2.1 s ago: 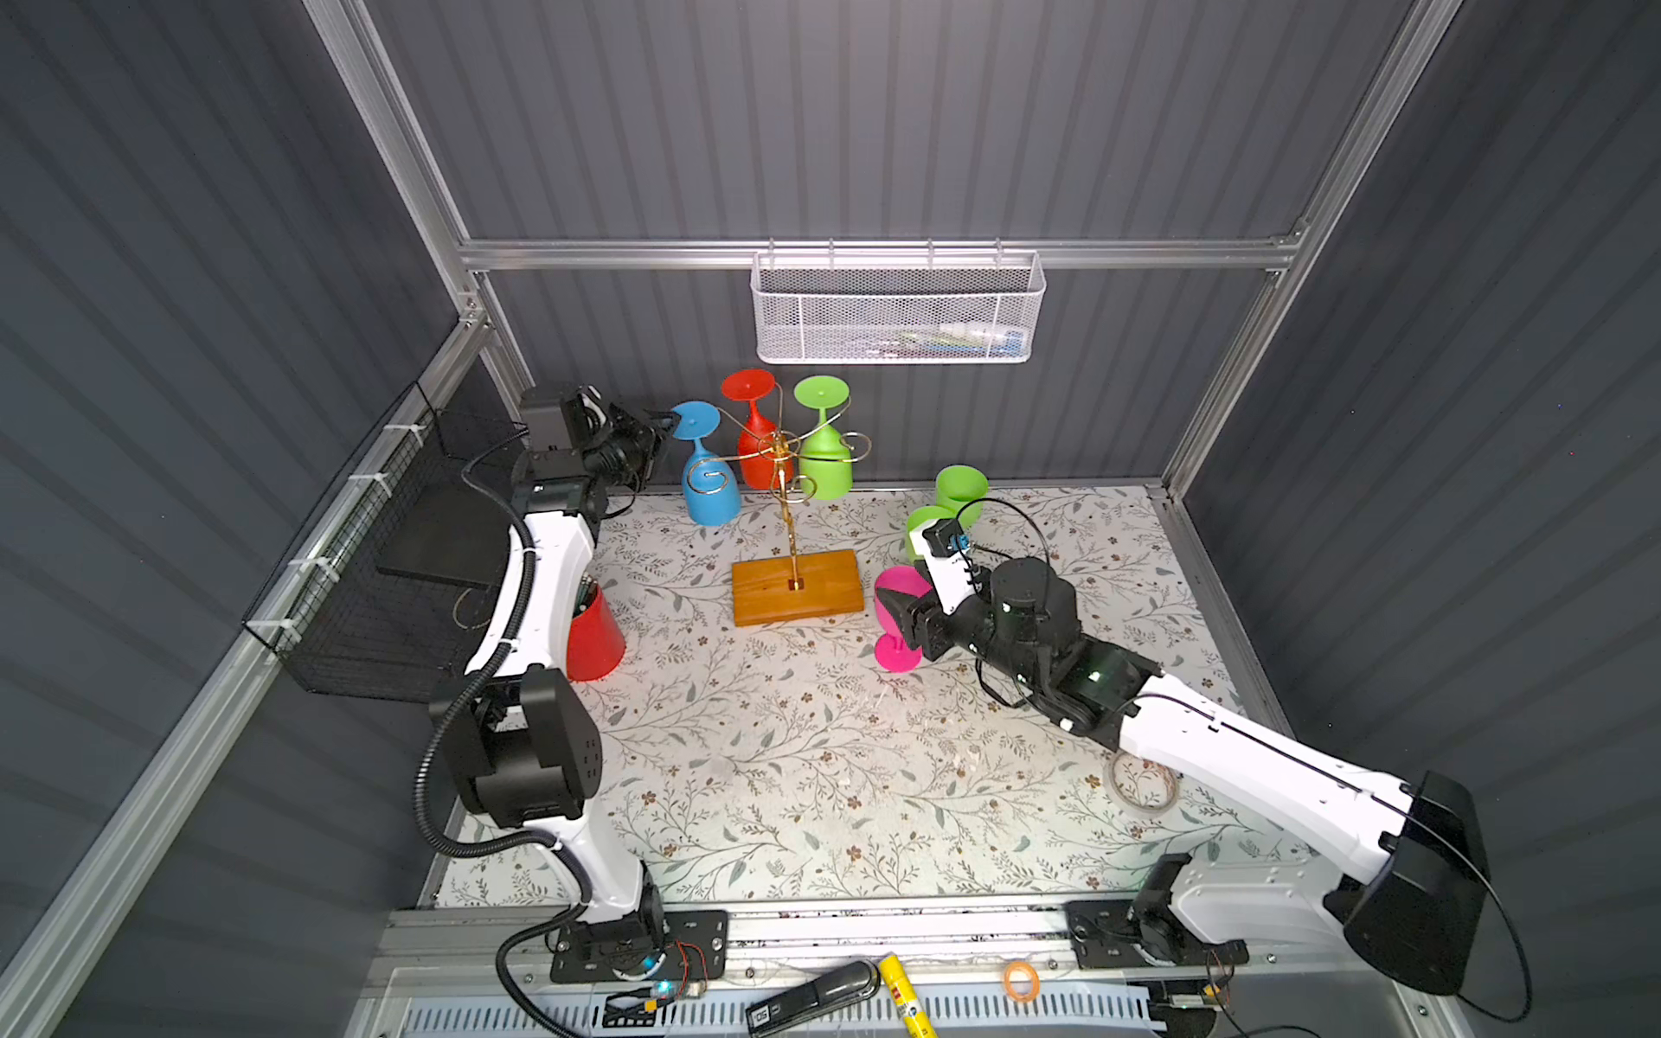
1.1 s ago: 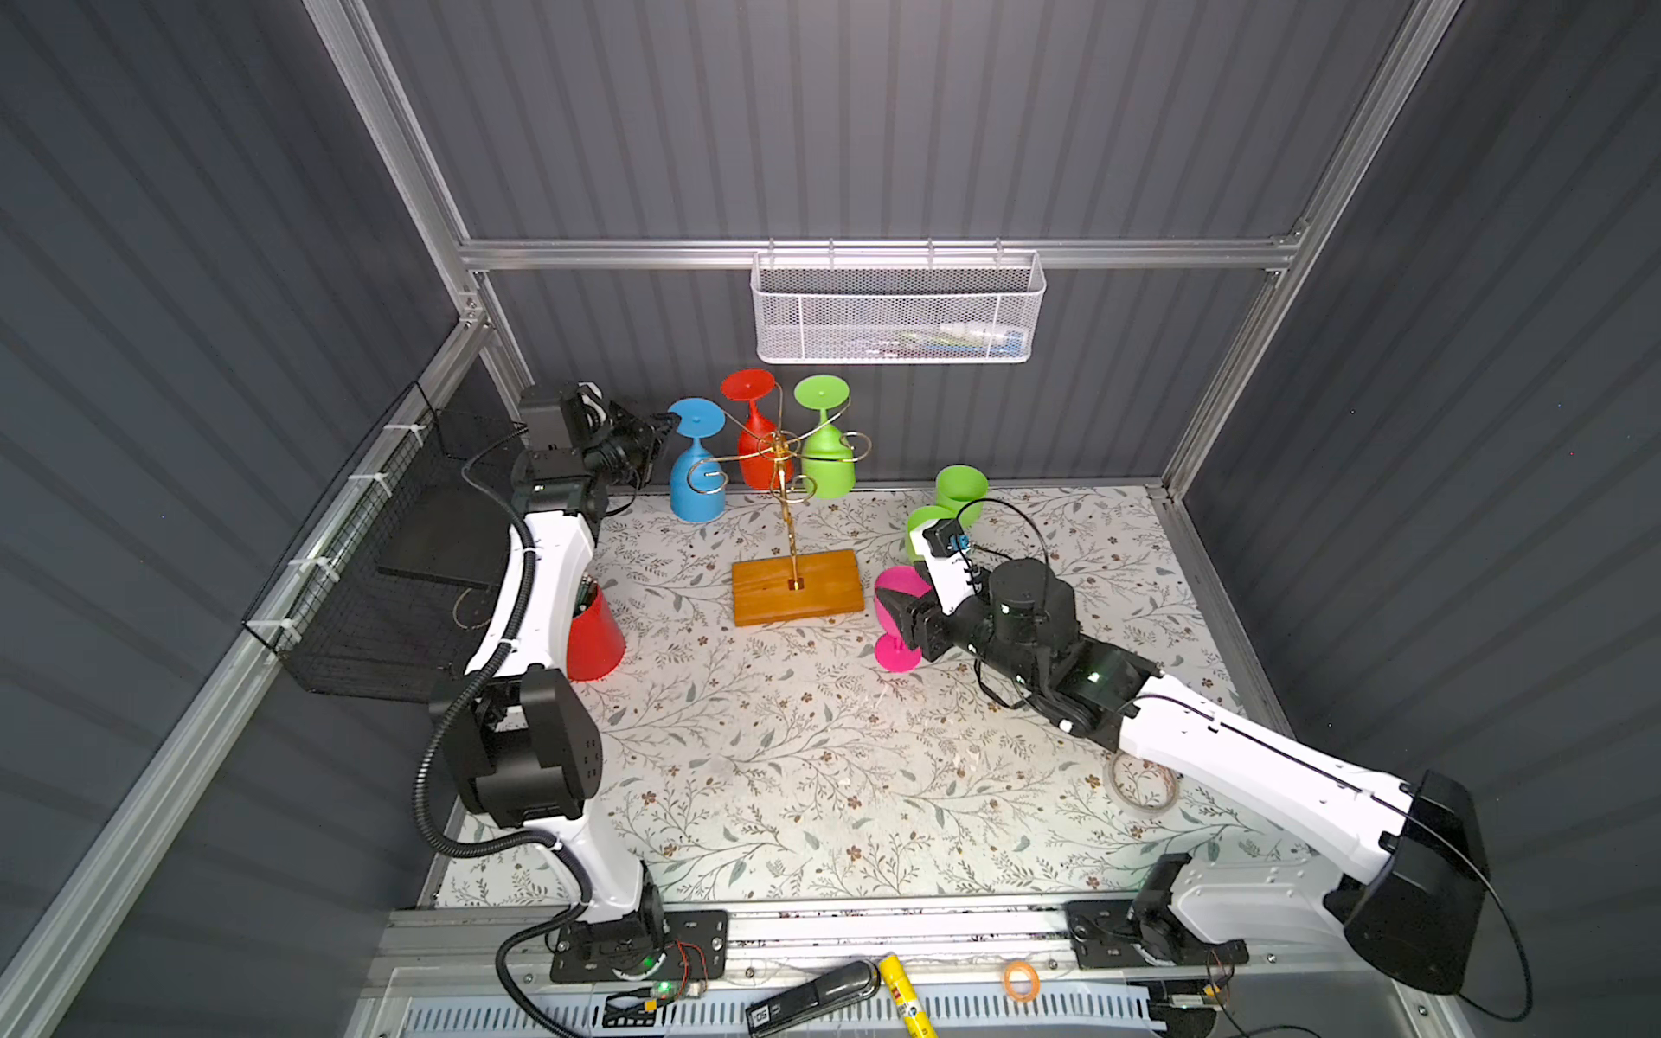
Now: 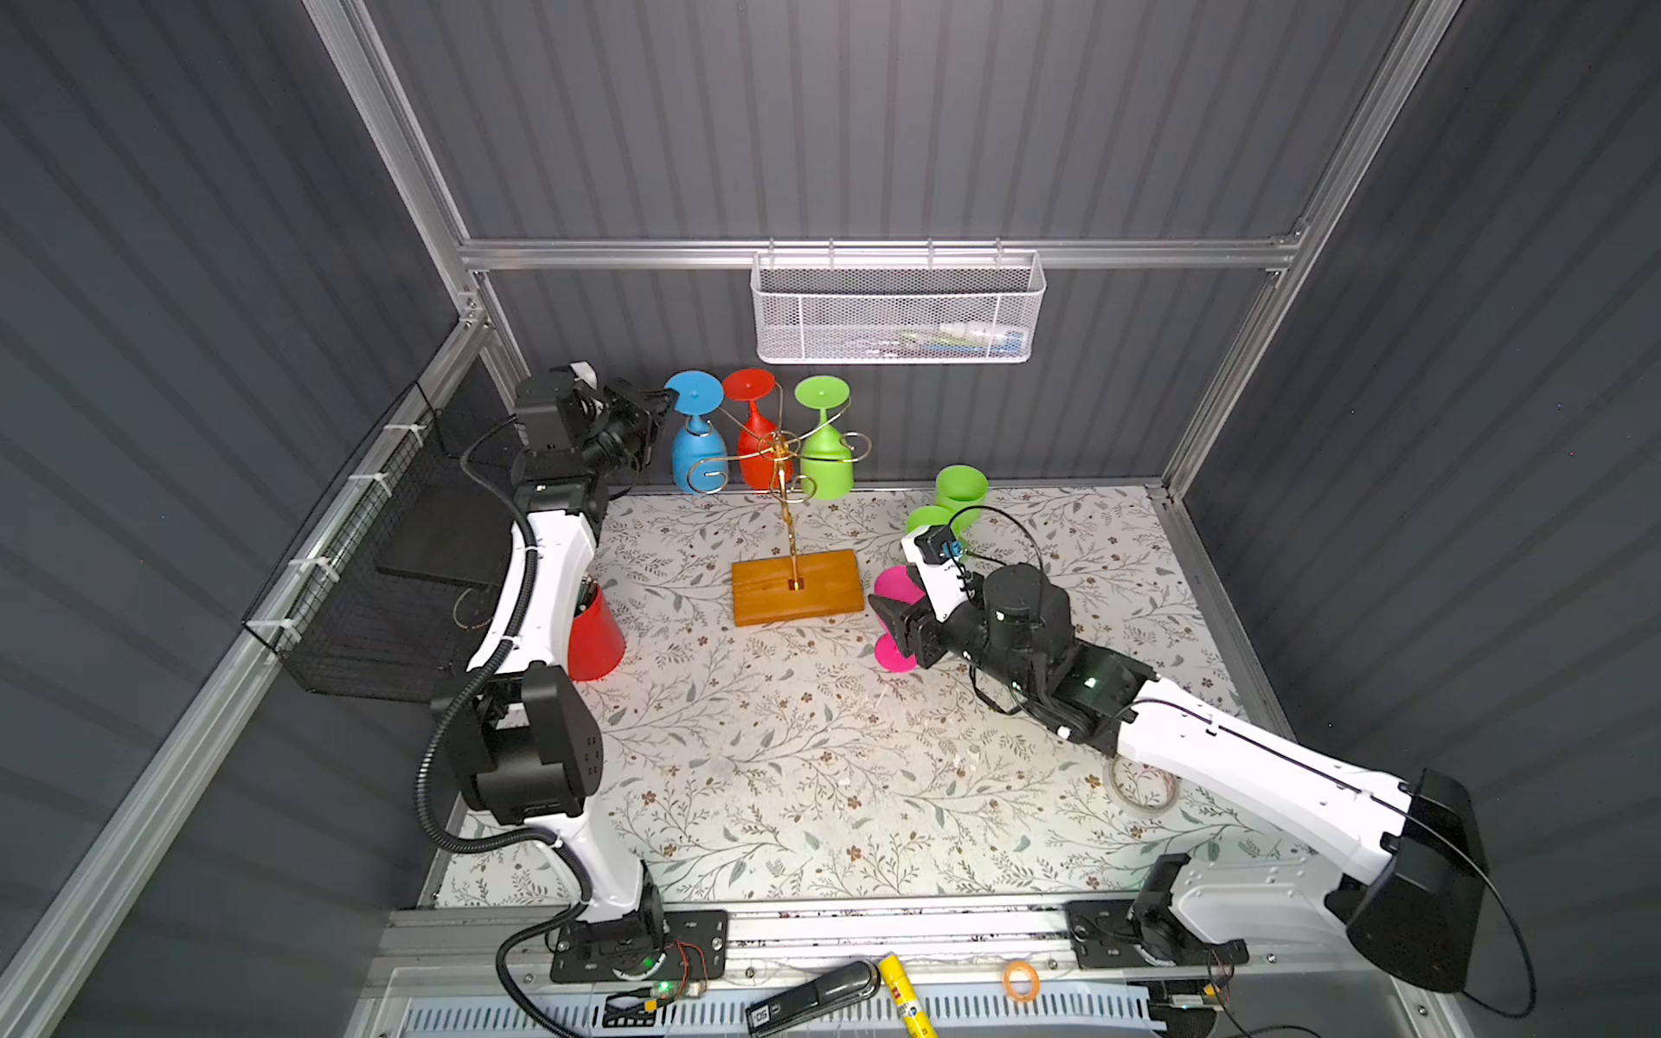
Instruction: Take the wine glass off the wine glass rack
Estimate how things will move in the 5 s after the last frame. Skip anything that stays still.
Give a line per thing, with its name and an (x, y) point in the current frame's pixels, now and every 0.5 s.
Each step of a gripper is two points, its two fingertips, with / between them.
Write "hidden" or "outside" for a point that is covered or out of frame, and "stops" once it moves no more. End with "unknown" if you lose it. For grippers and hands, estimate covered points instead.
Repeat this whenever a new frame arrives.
blue wine glass: (698, 441) (722, 444) (732, 457) (704, 465) (650, 461) (683, 406) (802, 402) (889, 456) (951, 525) (995, 573) (1026, 607)
robot's left gripper: (672, 393)/(673, 392) (699, 397)/(699, 396) (708, 410)/(708, 409) (687, 417)/(687, 416) (640, 425)/(641, 424) (635, 351)/(636, 350) (799, 382)/(800, 382) (961, 528)/(962, 529) (1028, 638)/(1028, 639) (1037, 666)/(1037, 667) (1044, 691)/(1044, 692)
robot's right gripper: (870, 598)/(905, 572) (869, 599)/(904, 572) (868, 601)/(903, 573) (866, 602)/(902, 575) (866, 603)/(901, 575) (875, 598)/(914, 572) (981, 546)/(1027, 544) (1052, 558)/(1096, 573) (1080, 579)/(1116, 607) (1090, 575)/(1126, 603) (1100, 531)/(1143, 550)

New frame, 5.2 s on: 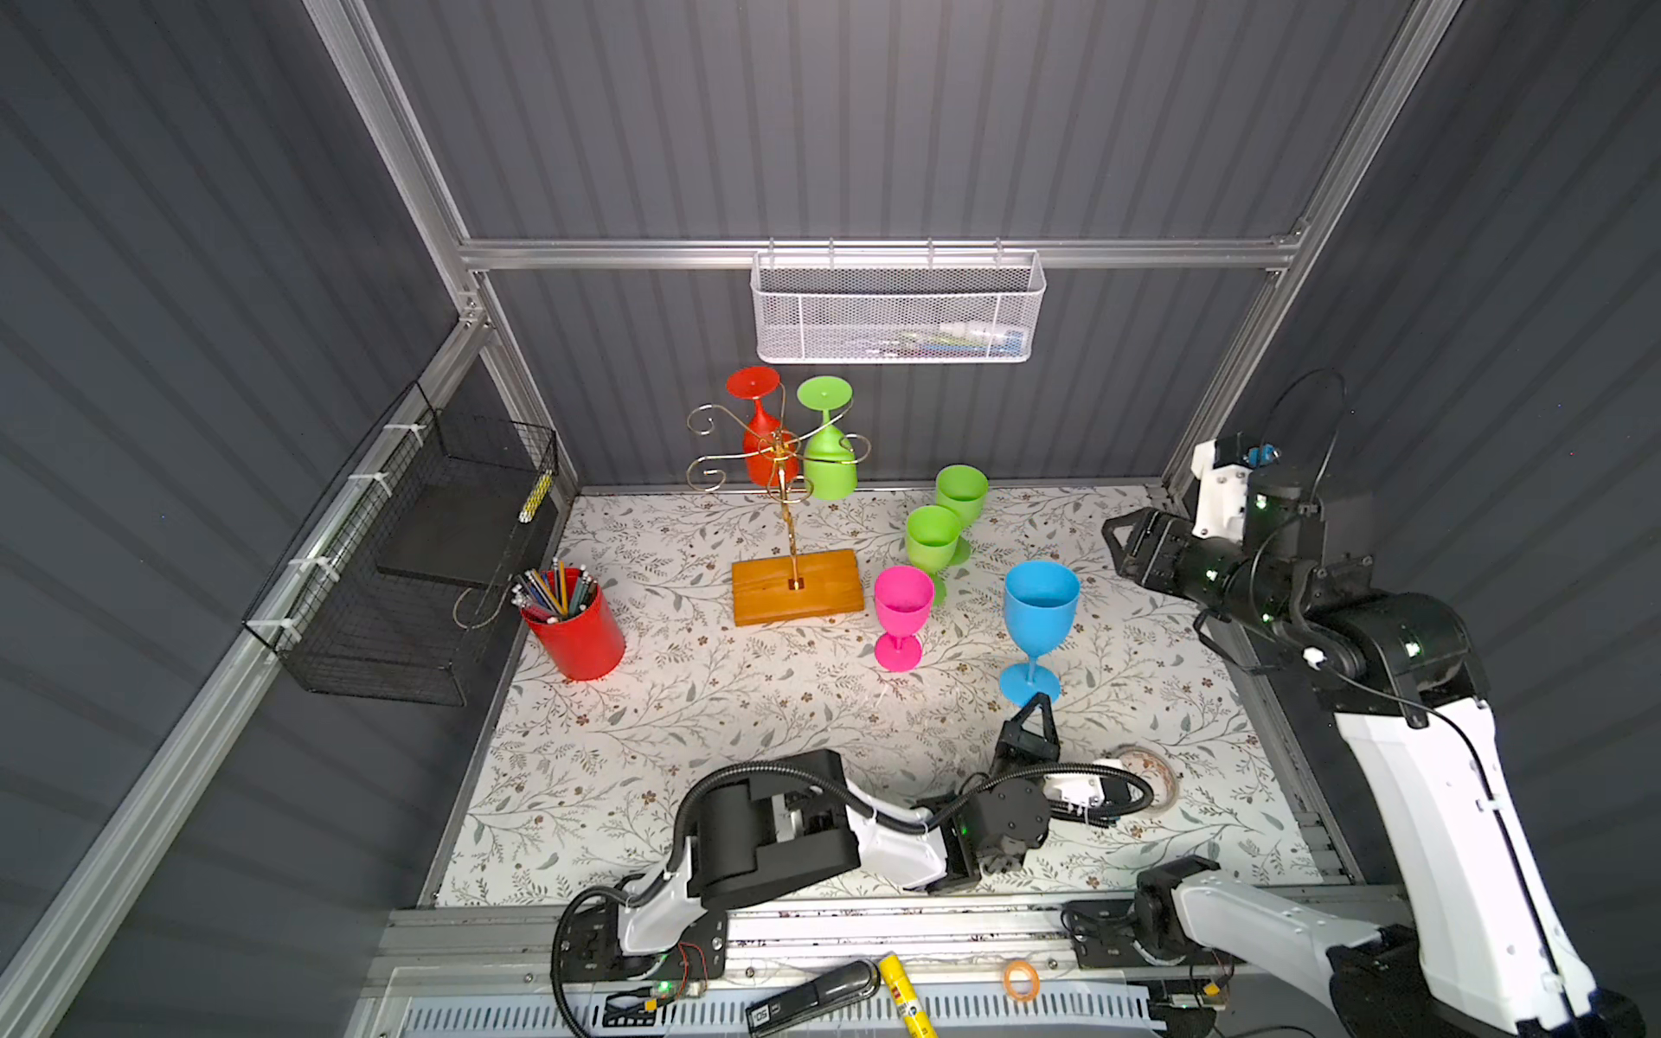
blue wine glass: (1038, 620) (1033, 615) (1027, 617) (1022, 610) (1018, 607) (1015, 607) (1015, 607) (1015, 601) (1026, 580) (1039, 556) (1042, 538)
robot's left gripper: (1044, 698)/(1044, 698) (1046, 691)/(1046, 691) (1036, 686)/(1036, 687) (1032, 680)/(1032, 680) (1026, 672)/(1026, 672) (1023, 669)/(1023, 669) (1023, 668)/(1023, 669) (1024, 662)/(1020, 672) (1024, 648)/(1017, 673) (1009, 636)/(1008, 670) (967, 605)/(989, 646)
robot's right gripper: (1103, 527)/(1147, 541) (1047, 553)/(1090, 552) (1047, 567)/(1080, 563) (1046, 579)/(1069, 575) (1043, 578)/(1055, 576) (1048, 574)/(1050, 574) (1047, 573)/(1050, 573) (1048, 569)/(1050, 568) (1054, 556)/(1057, 555) (1093, 522)/(1095, 521) (1101, 508)/(1103, 508)

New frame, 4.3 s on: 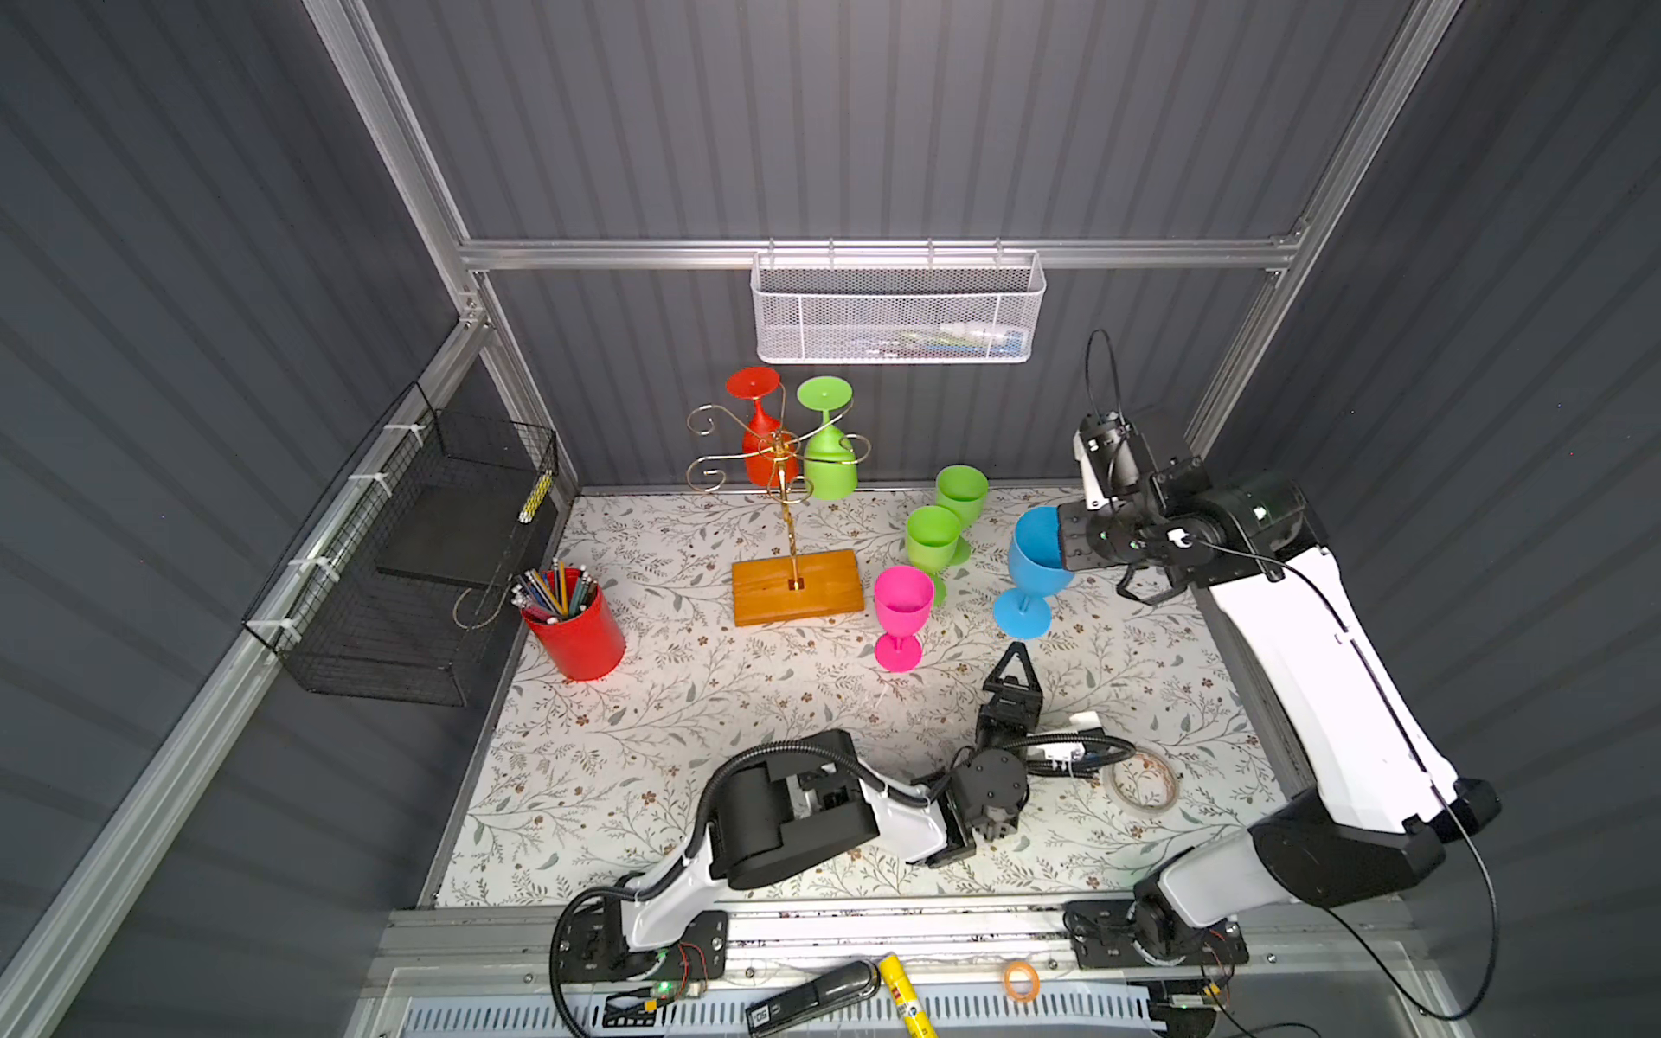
blue wine glass: (1038, 563) (1041, 546) (1044, 528) (1044, 511) (1033, 497) (1025, 485) (1017, 485) stops
robot's left gripper: (1018, 643)/(1011, 675) (989, 623)/(998, 660) (930, 585)/(973, 634) (870, 572)/(932, 633) (759, 537)/(842, 585) (699, 506)/(785, 537) (669, 503)/(751, 517) (687, 506)/(766, 520) (688, 506)/(768, 520) (687, 504)/(766, 518) (662, 478)/(747, 483)
robot's right gripper: (1078, 532)/(1080, 532) (1102, 513)/(1105, 513) (1099, 501)/(1101, 501) (1081, 486)/(1083, 486) (1068, 471)/(1070, 472) (1056, 466)/(1058, 466) (1048, 465)/(1050, 465) (1041, 469)/(1042, 470) (1028, 473)/(1046, 475) (1018, 456)/(1059, 459) (1037, 428)/(1100, 434)

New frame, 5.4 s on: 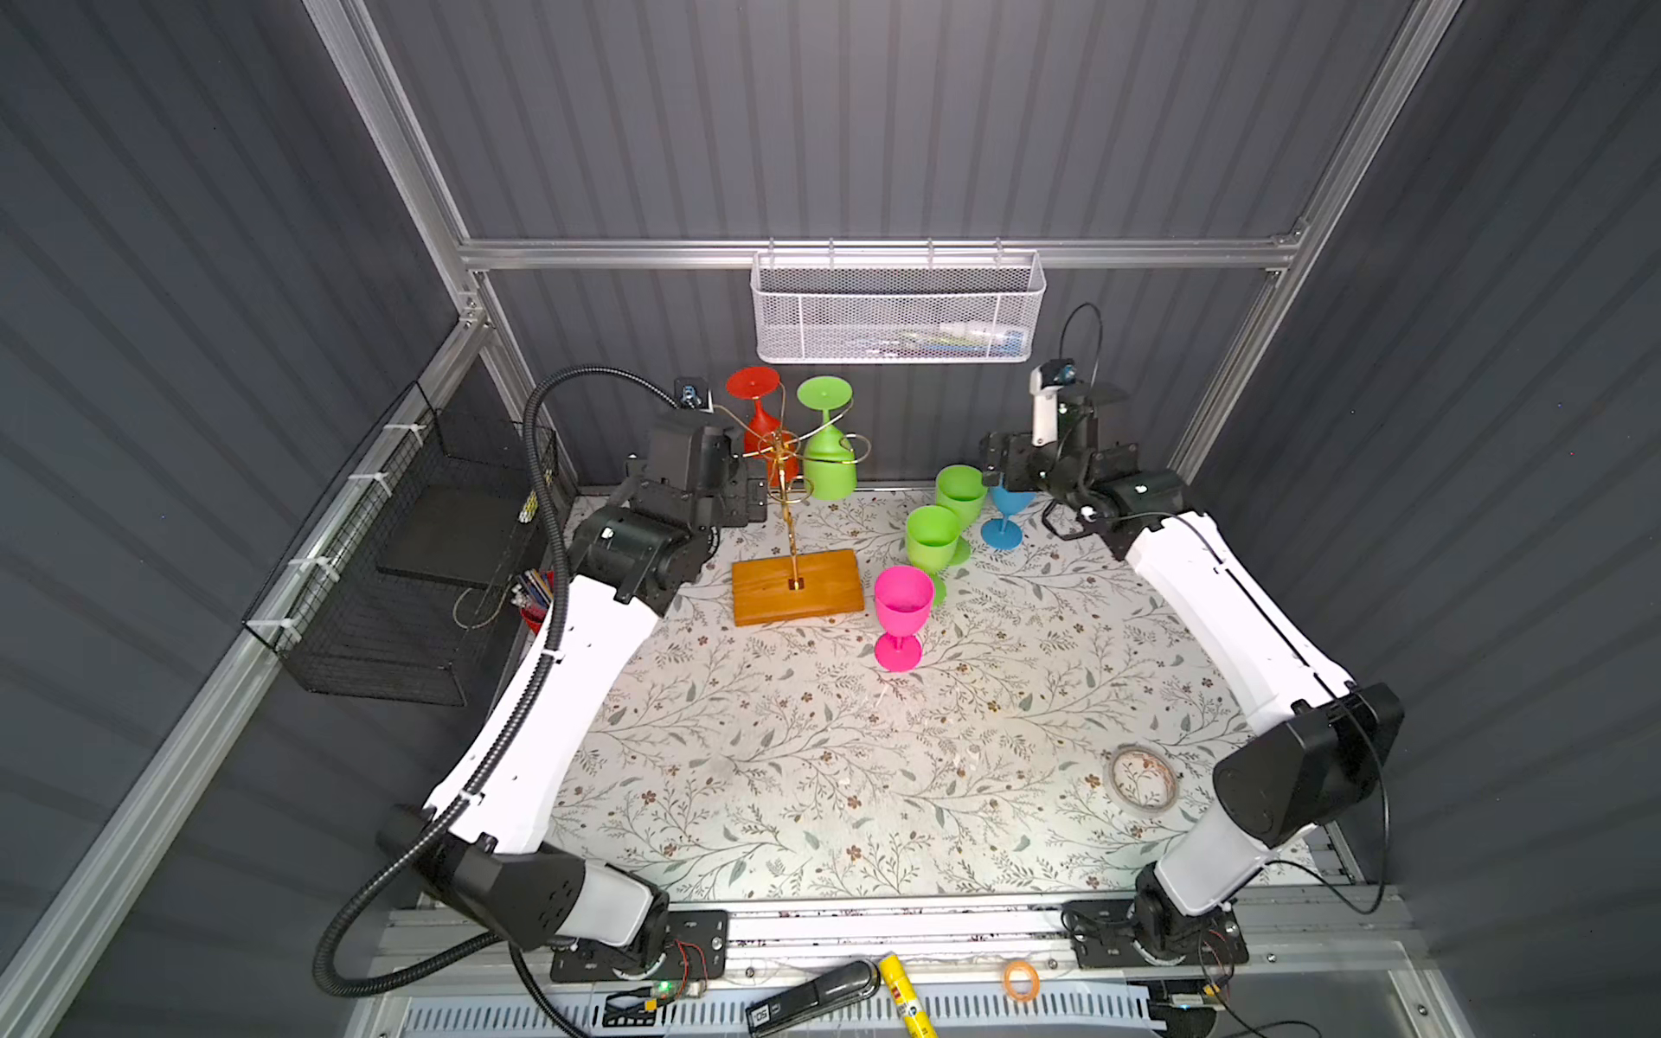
green wine glass: (828, 444) (828, 444) (828, 442) (830, 443) (828, 449) (828, 448) (828, 445) (831, 450) (827, 479) (821, 506) (792, 530)
red wine glass: (766, 433) (766, 433) (768, 431) (766, 433) (766, 433) (766, 433) (766, 433) (769, 435) (777, 447) (791, 460) (791, 475)
gold wire glass rack with wooden base: (789, 532) (789, 532) (789, 532) (789, 532) (789, 532) (789, 532) (789, 532) (786, 535) (771, 547) (748, 557) (727, 563)
robot's left gripper: (661, 470)/(743, 470) (643, 492)/(720, 493) (618, 499)/(694, 498) (602, 497)/(678, 491) (626, 508)/(700, 500) (649, 500)/(722, 492) (660, 498)/(730, 490) (644, 481)/(715, 473) (601, 484)/(673, 471) (594, 460)/(664, 447) (582, 453)/(651, 438)
robot's right gripper: (981, 445)/(1047, 444) (902, 444)/(963, 436) (883, 439)/(944, 432) (879, 440)/(940, 433) (874, 446)/(935, 438) (876, 444)/(937, 437) (875, 448)/(936, 440) (889, 448)/(951, 440) (884, 449)/(946, 440) (871, 463)/(933, 453) (860, 466)/(920, 457)

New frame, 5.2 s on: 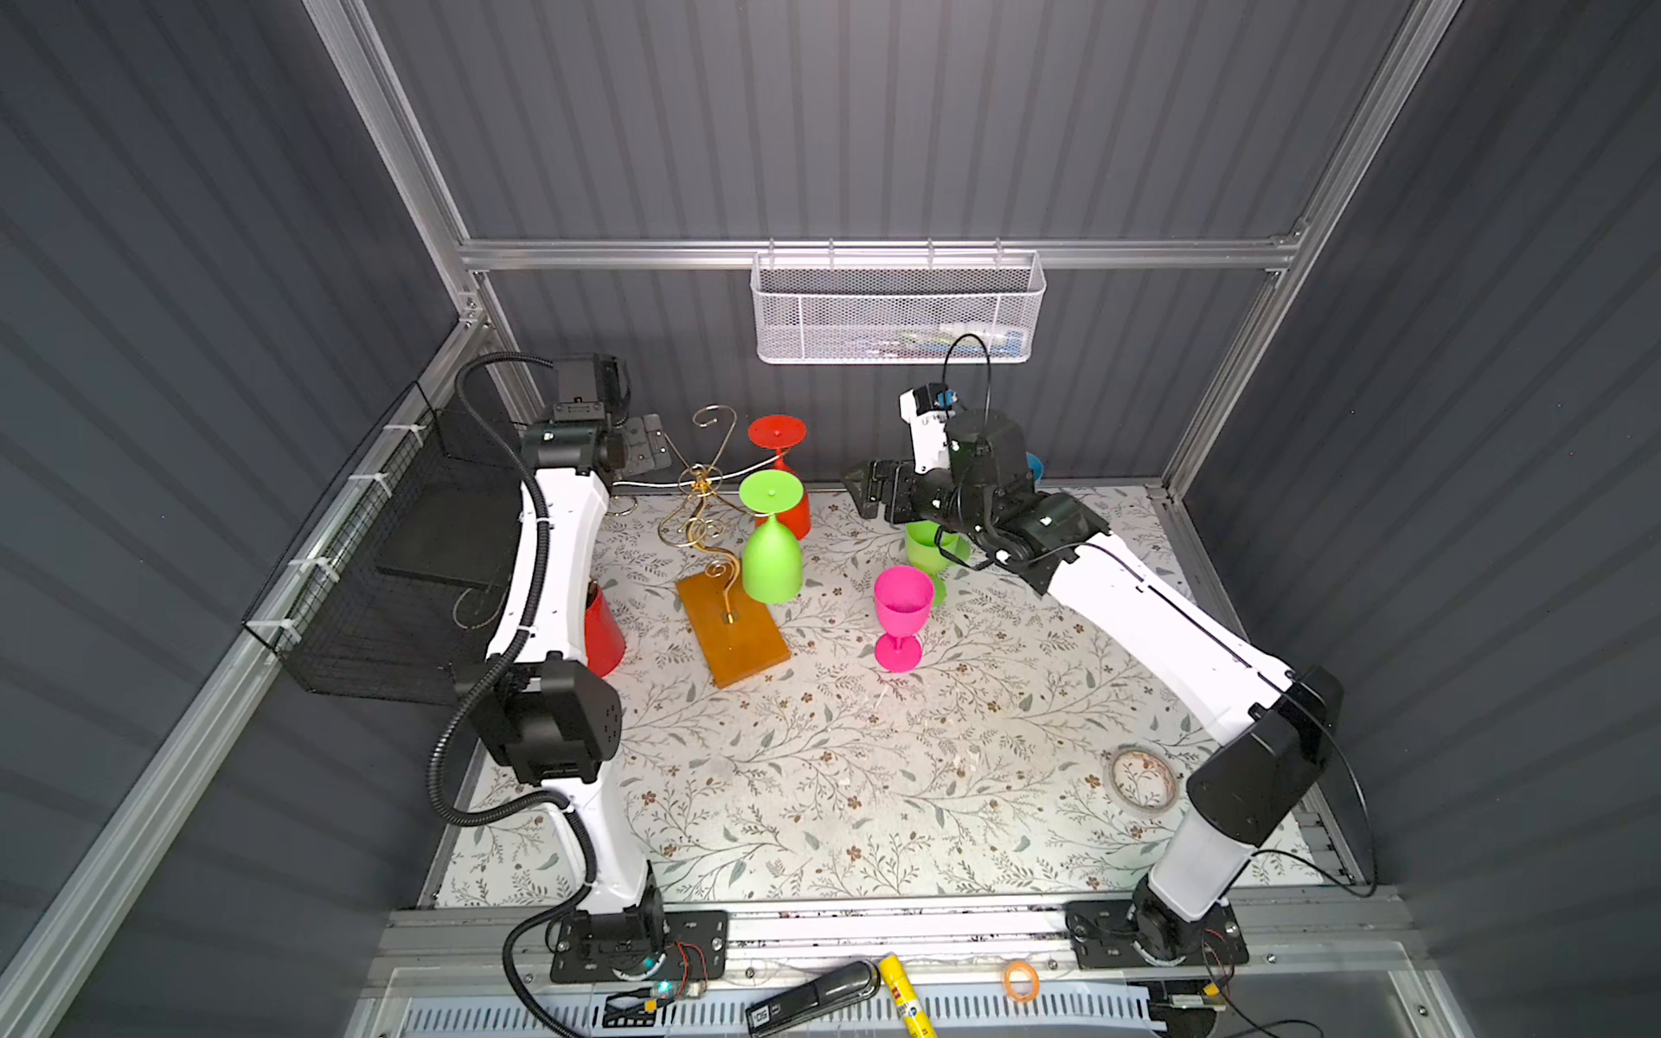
green wine glass: (771, 542) (773, 540) (773, 540) (776, 540) (773, 535) (772, 524) (787, 514) (792, 516) (785, 519) (777, 522) (770, 524)
robot's left gripper: (581, 458)/(649, 443) (571, 461)/(643, 445) (581, 465)/(653, 448) (608, 469)/(682, 456) (645, 485)/(717, 482) stops
robot's right gripper: (841, 474)/(896, 471) (818, 463)/(859, 476) (815, 461)/(846, 478) (798, 481)/(813, 498) (789, 487)/(797, 498) (786, 494)/(789, 498) (790, 489)/(791, 490) (795, 489)/(796, 490) (792, 491)/(793, 493) (784, 498)/(785, 500) (774, 497)/(775, 498)

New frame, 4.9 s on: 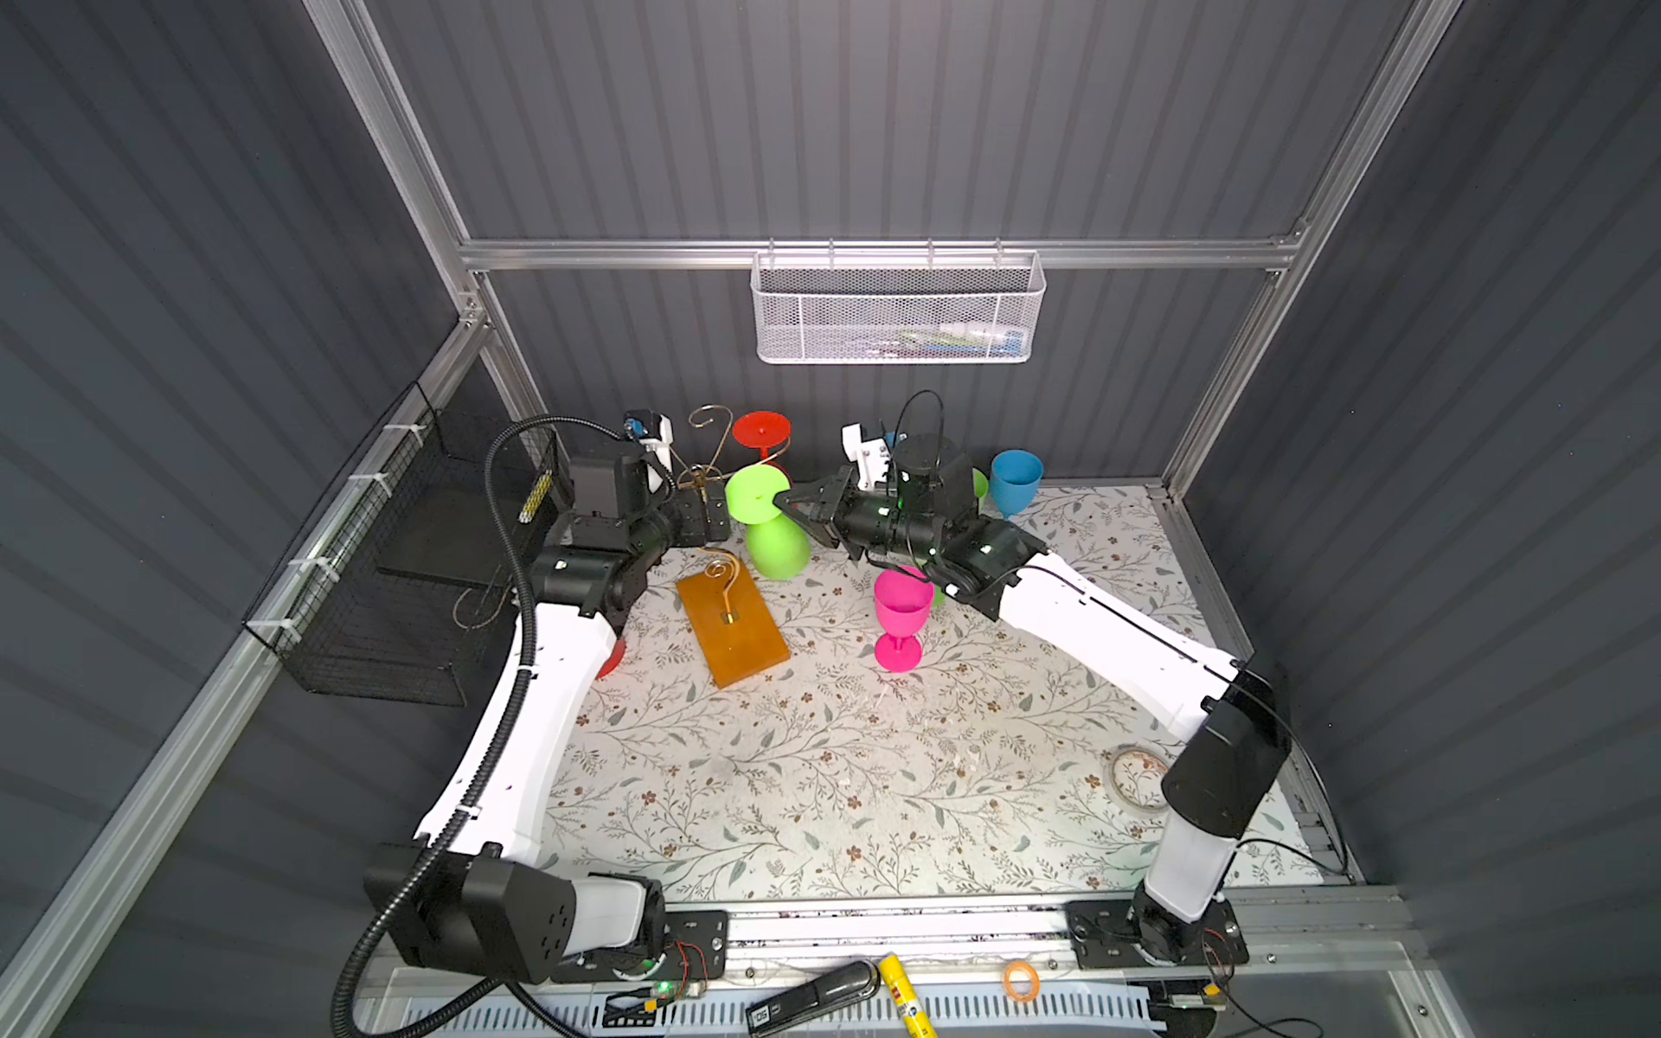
green wine glass: (771, 524) (767, 521) (766, 522) (771, 524) (769, 526) (772, 523) (769, 520) (755, 523) (747, 517) (764, 506) (810, 494)
robot's left gripper: (652, 493)/(723, 490) (641, 498)/(713, 490) (642, 498)/(714, 490) (645, 498)/(716, 491) (646, 498)/(718, 490) (638, 475)/(711, 464) (612, 488)/(682, 467) stops
robot's right gripper: (775, 500)/(775, 502) (767, 494)/(768, 495) (768, 497)/(769, 498) (775, 501)/(776, 503) (774, 502)/(774, 503) (776, 503)/(777, 505) (778, 502)/(779, 503) (761, 502)/(763, 503) (745, 497)/(746, 498) (762, 480)/(763, 482) (819, 466)/(819, 468)

